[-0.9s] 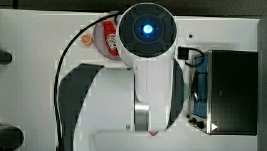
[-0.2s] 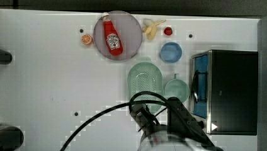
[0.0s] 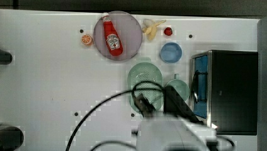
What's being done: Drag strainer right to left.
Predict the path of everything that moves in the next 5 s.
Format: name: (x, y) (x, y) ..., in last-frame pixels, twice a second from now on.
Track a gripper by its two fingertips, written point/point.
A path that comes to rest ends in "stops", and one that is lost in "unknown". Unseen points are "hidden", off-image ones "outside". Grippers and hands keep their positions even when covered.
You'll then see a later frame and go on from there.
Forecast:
green oval strainer: (145, 88) (145, 88) (145, 88) (145, 88) (140, 88) (135, 88) (119, 87) (101, 88) (86, 88) (74, 86) (67, 86)
gripper: (163, 130)/(144, 103) (149, 109)/(138, 89) (143, 100)/(138, 81) (140, 102)/(138, 85) (130, 102)/(128, 86) (124, 101)/(122, 85) (108, 102)/(108, 85) (92, 103)/(91, 87) (78, 101)/(78, 85) (66, 102)/(66, 85) (56, 99)/(56, 82)

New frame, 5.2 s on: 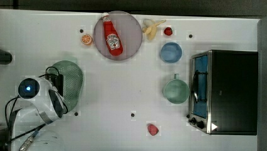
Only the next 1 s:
green oval strainer: (65, 86) (56, 84) (59, 86)
gripper: (55, 100)/(55, 83) (51, 99)/(51, 82) (61, 97)/(55, 79)

